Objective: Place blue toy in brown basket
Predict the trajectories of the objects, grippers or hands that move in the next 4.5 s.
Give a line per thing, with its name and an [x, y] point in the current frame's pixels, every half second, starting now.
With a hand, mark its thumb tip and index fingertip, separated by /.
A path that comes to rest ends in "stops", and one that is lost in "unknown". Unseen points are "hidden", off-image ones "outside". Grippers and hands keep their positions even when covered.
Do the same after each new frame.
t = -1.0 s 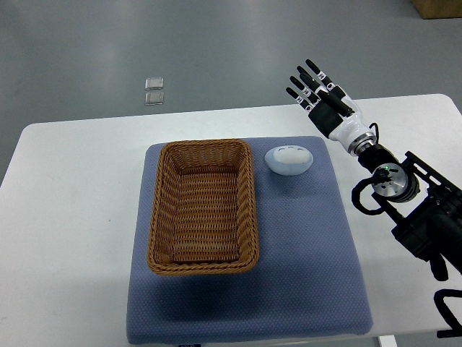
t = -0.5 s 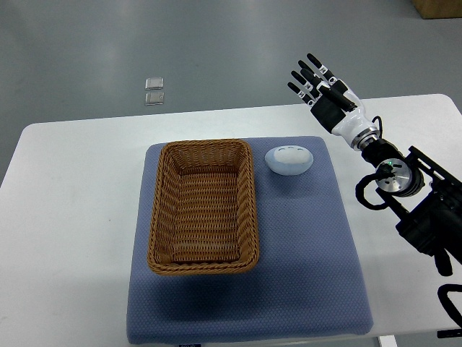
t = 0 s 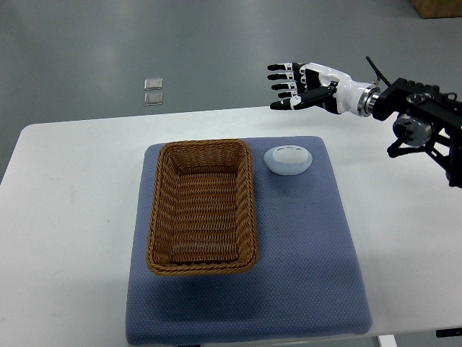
pale blue oval plush toy: [289, 160] [289, 160] [289, 160] [290, 157] [292, 153] [262, 143] [212, 147] [203, 182] [216, 191] [213, 189]
black and white five-fingered robot hand: [272, 106]/[269, 68] [320, 130]/[292, 97] [290, 154]/[266, 120] [287, 157]/[269, 127] [291, 156]/[278, 130] [262, 148]/[250, 123] [212, 151]/[197, 125] [203, 187]/[189, 163] [222, 202]/[201, 175] [196, 183]/[175, 147]

